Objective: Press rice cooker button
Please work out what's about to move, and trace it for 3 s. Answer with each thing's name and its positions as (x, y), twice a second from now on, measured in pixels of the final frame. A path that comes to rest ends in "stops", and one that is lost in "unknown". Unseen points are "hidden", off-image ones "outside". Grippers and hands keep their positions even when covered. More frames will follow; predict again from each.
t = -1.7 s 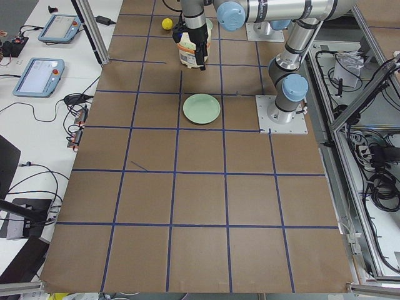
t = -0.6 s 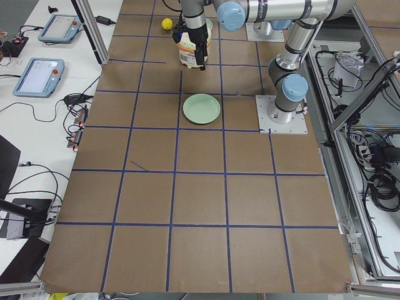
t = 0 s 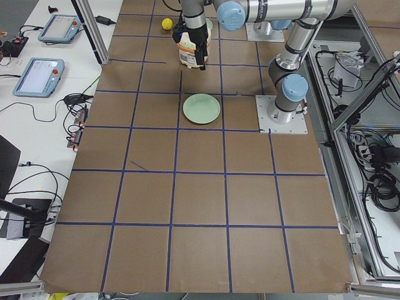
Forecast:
white rice cooker lid: (193, 39) (193, 39) (193, 39) (193, 38) (192, 32) (190, 27) (189, 22)

